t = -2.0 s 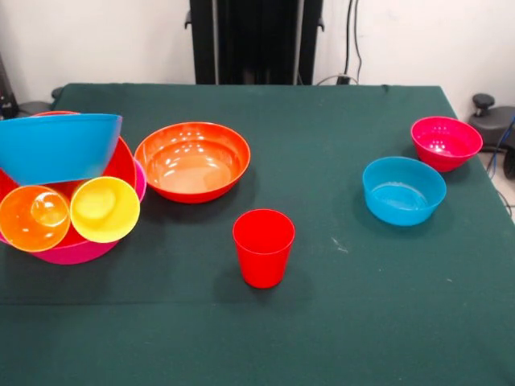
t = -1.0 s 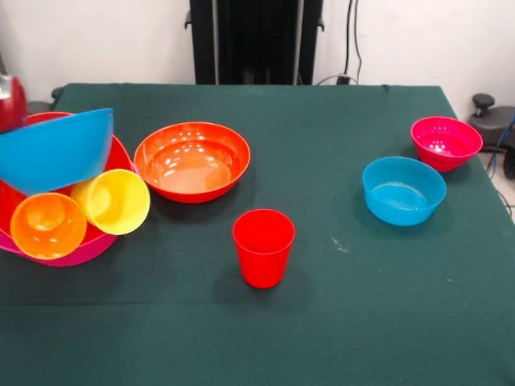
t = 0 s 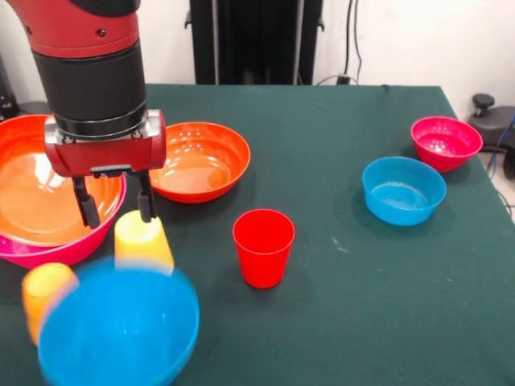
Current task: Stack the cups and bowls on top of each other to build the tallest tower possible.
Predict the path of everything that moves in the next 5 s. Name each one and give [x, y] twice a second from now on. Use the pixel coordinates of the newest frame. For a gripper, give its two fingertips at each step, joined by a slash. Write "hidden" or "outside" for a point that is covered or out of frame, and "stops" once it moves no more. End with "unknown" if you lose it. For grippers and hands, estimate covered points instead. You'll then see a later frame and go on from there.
large blue bowl: [118, 329] [117, 348] [117, 354] stops
gripper: [145, 220]/[105, 224] [114, 211]/[74, 214] [59, 200]/[20, 200] outside outside outside outside [4, 155]/outside [134, 179]/[79, 170] [167, 181]/[112, 174] [182, 156]/[131, 151]

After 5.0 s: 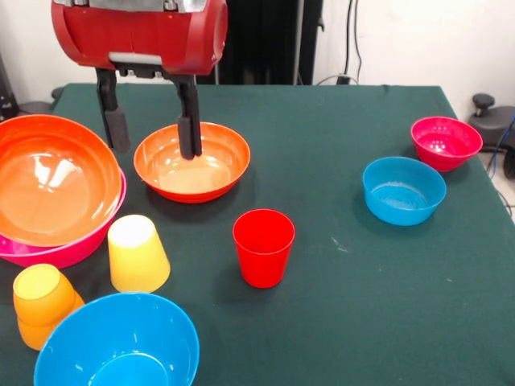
gripper: [182, 159]/[130, 154] [174, 132]/[126, 128] [206, 130]/[163, 127] [224, 140]/[186, 137] [239, 153]/[202, 151] [249, 162]/[213, 160] [256, 166]/[220, 165] [256, 184]/[221, 182] [258, 204]/[225, 202] [277, 193]/[246, 192] [277, 154]/[248, 152]

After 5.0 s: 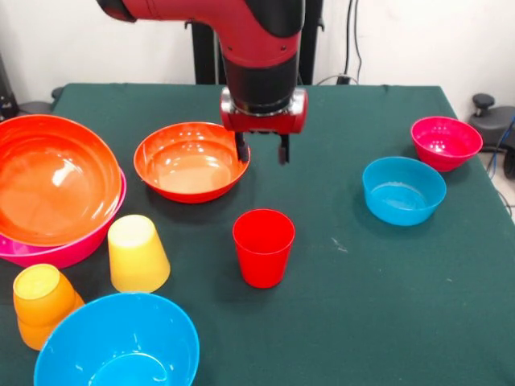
gripper: [280, 161]/[251, 160] [265, 132]/[235, 130] [267, 130]/[238, 127] [283, 132]/[254, 130] [286, 132]/[258, 130] [270, 134]/[242, 130] [250, 140]/[221, 134] [249, 169]/[221, 164] [253, 180]/[226, 176] [255, 180]/[227, 176] [261, 180]/[234, 176]

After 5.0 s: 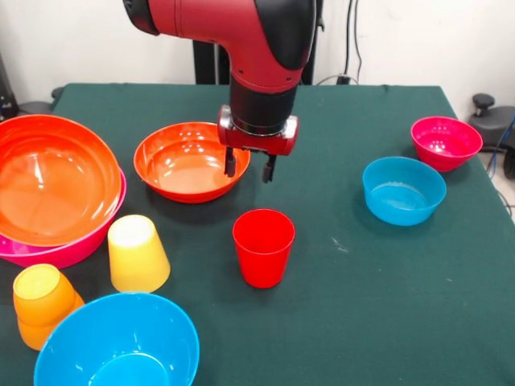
shallow orange bowl: [192, 162] [200, 157] [202, 172] [202, 181] [205, 181] [207, 180] [208, 180] [208, 180] [208, 179] [208, 158] [192, 167]
gripper: [263, 181]/[236, 177] [272, 195]/[245, 191] [279, 184]/[253, 180] [276, 171]/[250, 167] [279, 167]/[254, 162] [282, 164]/[257, 159] [274, 165]/[249, 160] [269, 168]/[243, 163] [267, 182]/[242, 177] [262, 186]/[244, 182] [243, 184]/[240, 183]

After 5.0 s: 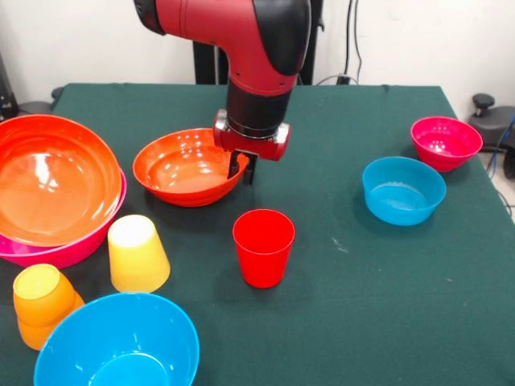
large orange bowl: [47, 180] [47, 180] [47, 180] [47, 180] [47, 180] [47, 180] [47, 180] [24, 185] [10, 181] [18, 186] [27, 187]
shallow orange bowl: [192, 167] [193, 164] [192, 147] [187, 119] [164, 126] [101, 137] [30, 143] [3, 161] hidden hidden [0, 194]
gripper: [243, 184]/[240, 184] [246, 179]/[244, 178] [246, 136]/[246, 136] [247, 106]/[247, 106] [227, 116]/[227, 116] [170, 136]/[170, 136] [91, 144]/[91, 144] [28, 169]/[28, 169] outside outside [9, 214]/[9, 214]

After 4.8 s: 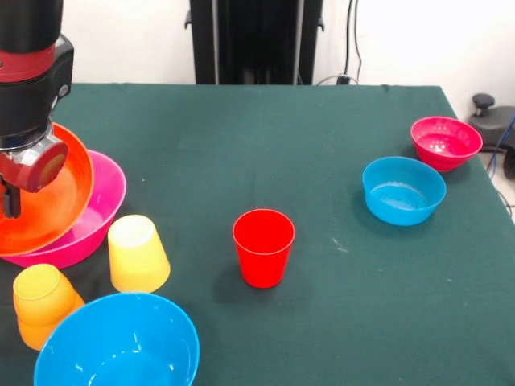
large orange bowl: [24, 187] [33, 187] [41, 187] [44, 187] [46, 186] [46, 185] [44, 183] stops
shallow orange bowl: [0, 193] [0, 196] [6, 204] [25, 208] [43, 210] [53, 208] [71, 227] [73, 230] stops
gripper: [6, 213]/[6, 213] [21, 212]/[21, 212] [49, 225]/[49, 225] [75, 232]/[75, 232] [88, 235]/[88, 235] [100, 236]/[100, 236] [114, 245]/[96, 225] [112, 241]/[91, 217] [102, 239]/[81, 215] [90, 200]/[67, 175] [68, 150]/[41, 123]

